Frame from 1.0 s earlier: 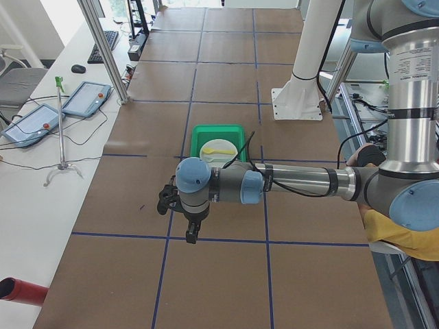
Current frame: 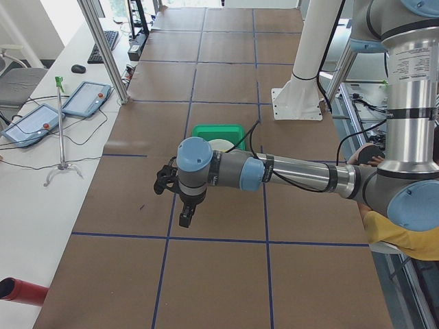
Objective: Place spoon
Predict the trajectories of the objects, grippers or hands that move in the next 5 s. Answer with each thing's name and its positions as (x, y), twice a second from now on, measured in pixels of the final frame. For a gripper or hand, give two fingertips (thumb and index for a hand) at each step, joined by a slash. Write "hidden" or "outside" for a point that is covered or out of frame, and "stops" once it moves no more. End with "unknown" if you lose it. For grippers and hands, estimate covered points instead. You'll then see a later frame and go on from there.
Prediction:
yellow plastic spoon: hidden hidden hidden (218, 151) (218, 151) (218, 151) (218, 151) (218, 151) (216, 149) (215, 147) (215, 142)
robot gripper: (184, 228)/(185, 223) (185, 197)/(186, 194) (196, 173)/(197, 170) (206, 155)/(207, 152) (213, 154)/(213, 152) (216, 155)/(216, 152) (217, 155)/(217, 152) (218, 155)/(218, 152) (217, 153)/(217, 150) (216, 150)/(216, 148) (217, 145)/(217, 142)
hand on the right: (369, 163)/(372, 158) outside outside (387, 158)/(388, 152) (387, 157)/(385, 151) (383, 158)/(382, 152) (379, 160)/(377, 153) (376, 161)/(375, 154) (379, 160)/(378, 153) (382, 159)/(381, 153) (377, 163)/(375, 158)

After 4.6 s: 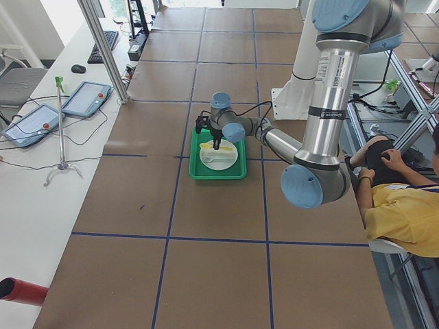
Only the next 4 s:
yellow plastic spoon: (215, 147) (216, 141) (216, 136) (217, 134) (217, 135) hidden hidden hidden (217, 135)
robot gripper: (216, 150)/(216, 147) (217, 144)/(217, 141) (218, 138)/(218, 135) (214, 136)/(214, 133) (205, 137)/(206, 134) (191, 160)/(192, 157) (177, 200)/(179, 196) (188, 225)/(189, 221) (195, 245)/(197, 241)
hand on the right: (382, 159)/(381, 153) (375, 164)/(373, 159) (369, 168)/(365, 164) (368, 170)/(363, 166) (372, 167)/(369, 164) outside outside outside outside

